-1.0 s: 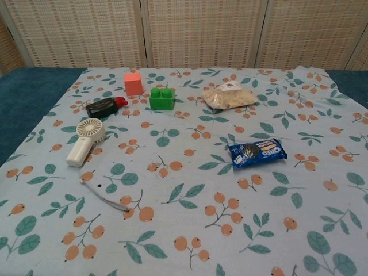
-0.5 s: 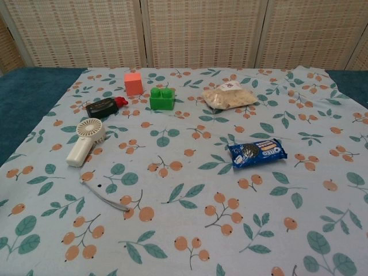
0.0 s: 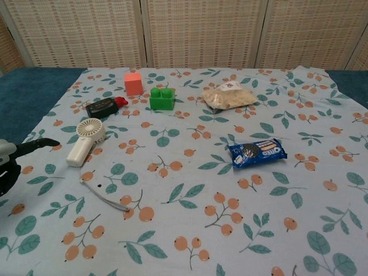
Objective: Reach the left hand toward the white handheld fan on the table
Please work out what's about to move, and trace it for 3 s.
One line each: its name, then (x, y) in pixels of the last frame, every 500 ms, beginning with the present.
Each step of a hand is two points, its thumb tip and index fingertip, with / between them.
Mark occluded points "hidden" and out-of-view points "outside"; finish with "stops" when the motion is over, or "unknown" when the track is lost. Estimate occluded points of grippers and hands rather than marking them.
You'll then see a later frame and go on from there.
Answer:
left robot hand: (19, 167)/(59, 144) (32, 155)/(67, 135) (48, 154)/(81, 135) (50, 156)/(83, 137) (52, 160)/(85, 138) stops

